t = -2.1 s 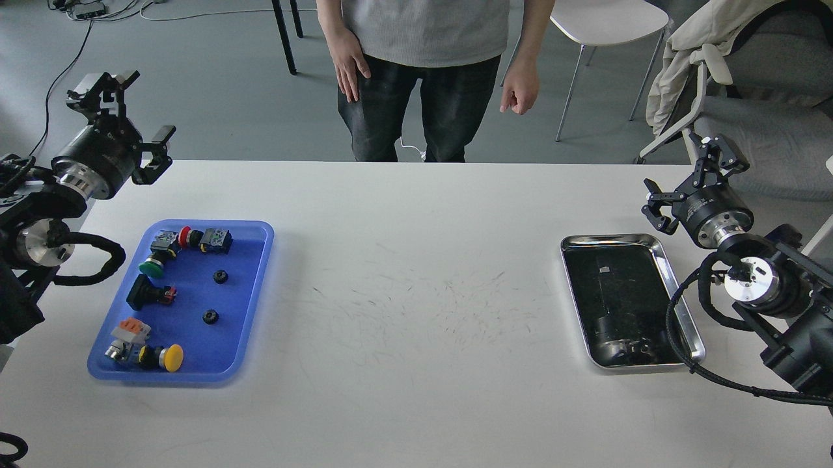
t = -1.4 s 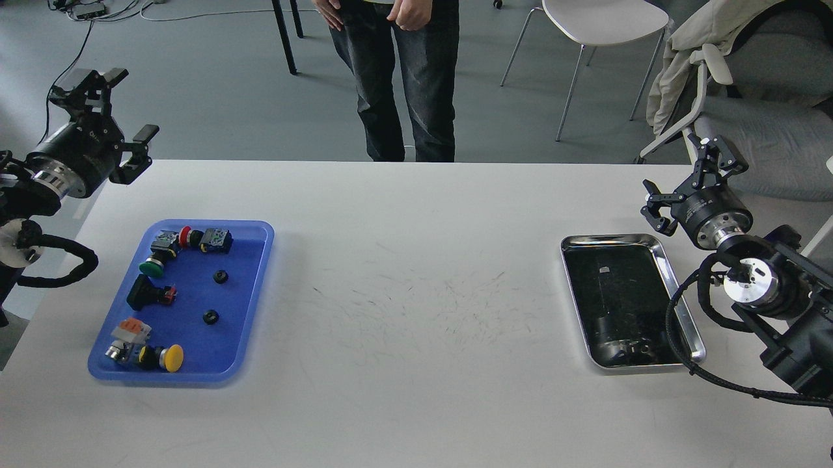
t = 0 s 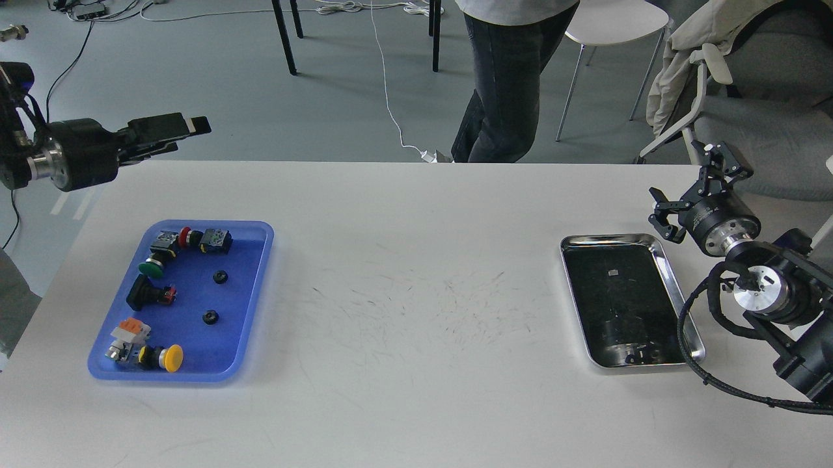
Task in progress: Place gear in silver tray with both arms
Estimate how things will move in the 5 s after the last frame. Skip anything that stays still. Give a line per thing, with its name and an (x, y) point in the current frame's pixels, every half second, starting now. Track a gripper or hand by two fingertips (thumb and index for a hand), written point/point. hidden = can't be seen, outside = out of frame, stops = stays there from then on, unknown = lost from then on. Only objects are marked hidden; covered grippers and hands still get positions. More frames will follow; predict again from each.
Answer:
hand on the left: outside outside (710, 54)/(740, 79) (760, 65)/(764, 95) outside outside outside (780, 9)/(781, 21) (745, 4)/(739, 20) (713, 4)/(705, 41) outside
hand on the right: outside outside (732, 55)/(759, 61) (785, 78)/(799, 86) outside outside outside (800, 12)/(817, 40) (760, 5)/(767, 41) (724, 2)/(713, 17) outside
robot's left gripper: (205, 123)/(175, 143) (215, 182)/(177, 186) (242, 265)/(205, 249) (237, 245)/(198, 238) (231, 261)/(193, 249) (245, 260)/(208, 241) (234, 278)/(200, 261) (237, 274)/(207, 259) (237, 274)/(209, 260) (234, 283)/(212, 272) (228, 282)/(220, 277)

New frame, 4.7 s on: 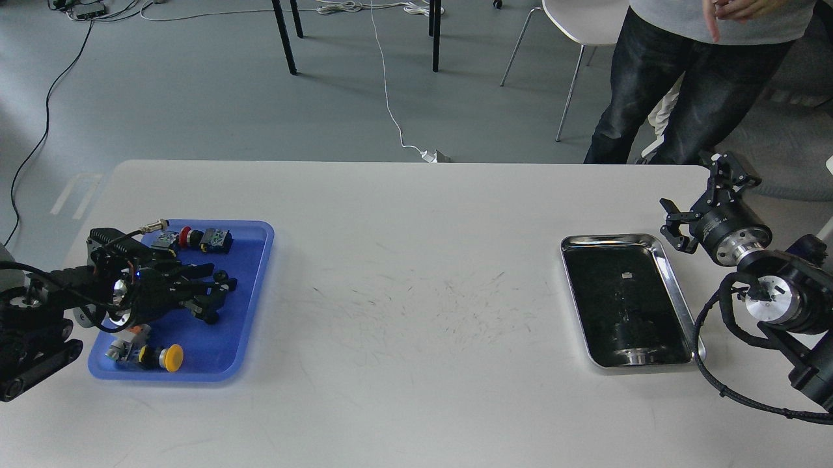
small black gear: (220, 277) (221, 279) (206, 223) (245, 173) (366, 198) (461, 261) (496, 292) (496, 297) (483, 300) stops
robot's left gripper: (233, 283)/(216, 273) (223, 282)/(220, 280) (202, 254)/(199, 253) (234, 155)/(232, 154) (373, 190)/(371, 189) (475, 266)/(472, 265) (512, 289)/(509, 287) (494, 295)/(490, 293) (485, 292)/(473, 286) (498, 287)/(478, 278) (479, 163)/(451, 175)
robot's right gripper: (702, 153)/(666, 196) (699, 155)/(663, 198) (699, 157)/(663, 200) (698, 156)/(663, 200) (695, 158)/(663, 202) (692, 156)/(662, 201) (692, 153)/(662, 198) (692, 154)/(662, 199) (693, 153)/(663, 198) (692, 149)/(662, 194) (664, 141)/(642, 191)

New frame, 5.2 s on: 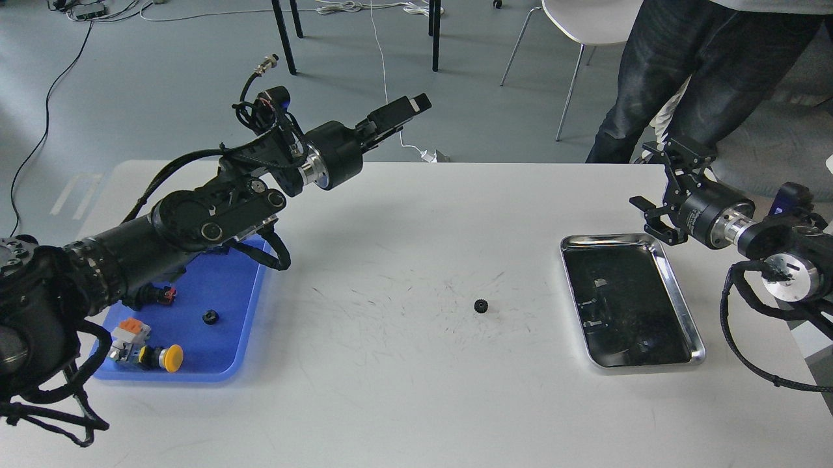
robot's left gripper: (424, 101)/(399, 125) (274, 17)/(267, 61) (218, 46)/(226, 93) (202, 43)/(217, 93) (183, 38)/(203, 89) (176, 37)/(197, 87) (174, 37)/(195, 88) (174, 39)/(195, 90) (171, 36)/(193, 87) (165, 34)/(188, 85) (162, 33)/(185, 85)
robot's right gripper: (647, 145)/(633, 195) (616, 148)/(626, 193) (586, 149)/(611, 184) (559, 166)/(597, 182) (502, 184)/(543, 189) (471, 239)/(510, 222) (471, 285)/(501, 250) (458, 303)/(486, 268) (484, 320)/(503, 280) (491, 317)/(507, 284) (482, 323)/(493, 297)

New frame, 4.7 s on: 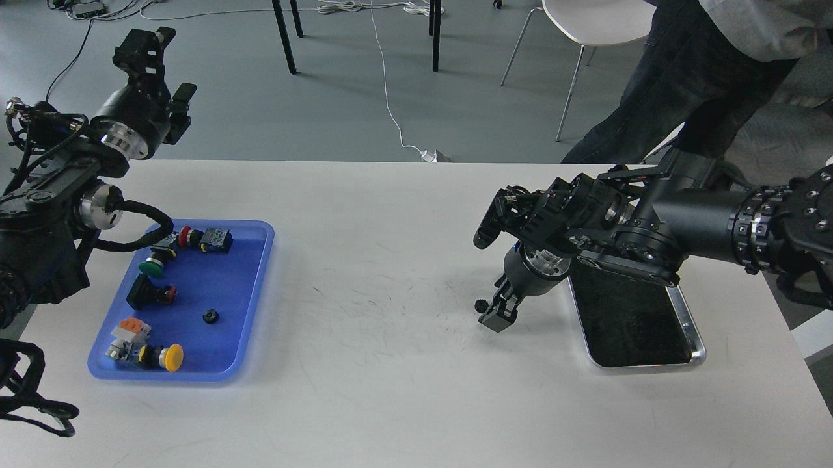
small black gear: (482, 306) (482, 306) (482, 306) (483, 307) (486, 285) (555, 261) (622, 259) (642, 283) (636, 288) stops
hand on the left: outside outside (605, 35)/(590, 50) (657, 65)/(650, 87) (661, 69)/(666, 88) (667, 70)/(674, 84) (674, 70)/(681, 83) outside outside outside outside
robot's left gripper: (164, 34)/(187, 85) (156, 32)/(179, 83) (152, 31)/(177, 82) (152, 32)/(176, 83) (154, 43)/(177, 93) (160, 66)/(181, 114) stops
robot's right gripper: (488, 321)/(501, 292) (484, 324)/(495, 298) (476, 321)/(485, 300) (484, 314)/(487, 309) (483, 293)/(483, 292) (548, 241)/(549, 240) (627, 261)/(627, 260) (646, 291)/(646, 290) (636, 283)/(636, 283) (631, 279)/(642, 268) (618, 275)/(636, 260)

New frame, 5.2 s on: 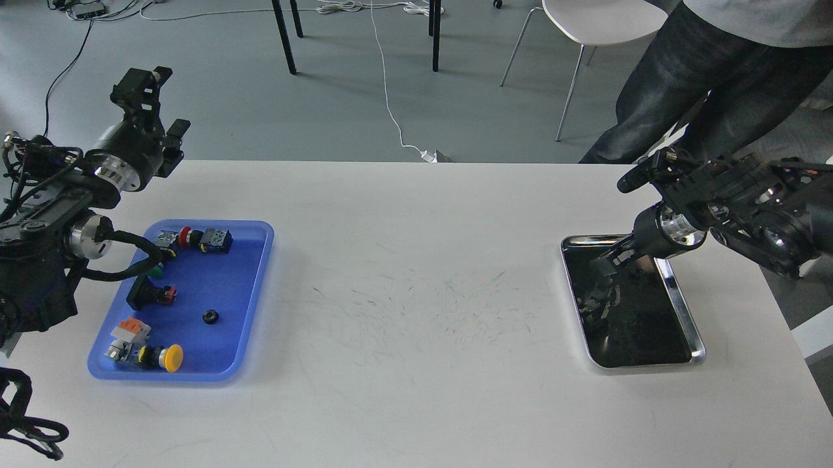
robot's left gripper: (160, 73)/(181, 121) (158, 92)/(166, 139) (154, 121)/(137, 157) (141, 173)/(108, 192) (140, 211)/(103, 224) (177, 263)/(137, 254) (238, 311)/(207, 289) (254, 316)/(225, 295) (232, 325)/(204, 305) (224, 321)/(198, 303) (226, 325)/(202, 308)
robot's right gripper: (599, 269)/(623, 250) (576, 235)/(607, 227) (573, 231)/(603, 230) (583, 229)/(613, 231) (583, 232)/(613, 235) (591, 230)/(622, 234) (594, 230)/(625, 234) (598, 228)/(629, 232) stops

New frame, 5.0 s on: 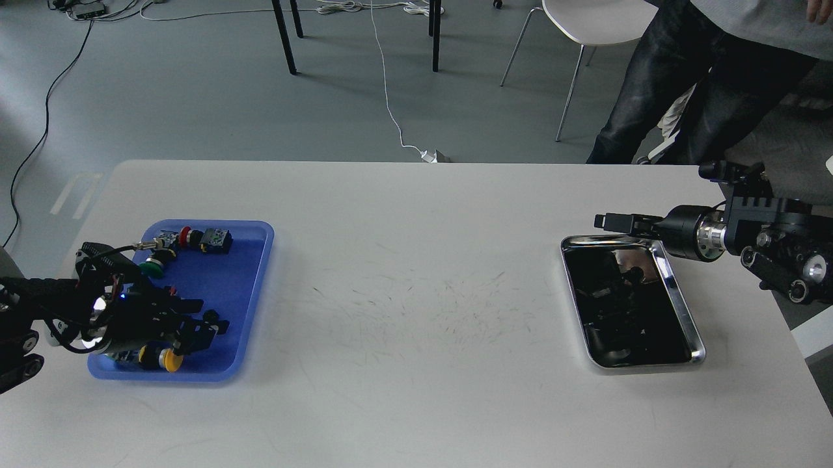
small black gear: (211, 317) (211, 317) (211, 317) (210, 315) (207, 292) (241, 239) (348, 272) (428, 311) (460, 315) (485, 316) (497, 322)
hand on the left: (807, 8)/(811, 20) (750, 12)/(763, 17) outside (496, 4)/(502, 9) outside (154, 20)/(139, 34) outside outside outside outside outside
robot's left gripper: (226, 325)/(202, 308) (221, 329)/(203, 316) (216, 329)/(205, 321) (212, 324)/(207, 319) (206, 302)/(201, 299) (239, 234)/(235, 231) (347, 275)/(344, 271) (429, 320)/(427, 314) (475, 321)/(471, 315) (486, 320)/(482, 315) (499, 327)/(494, 320)
robot's right gripper: (597, 222)/(628, 227) (599, 221)/(631, 226) (603, 220)/(635, 225) (602, 218)/(633, 224) (601, 212)/(633, 221) (614, 175)/(639, 198) (648, 117)/(651, 156) (668, 102)/(658, 145) (676, 101)/(664, 144) (671, 107)/(659, 149) (671, 111)/(660, 153)

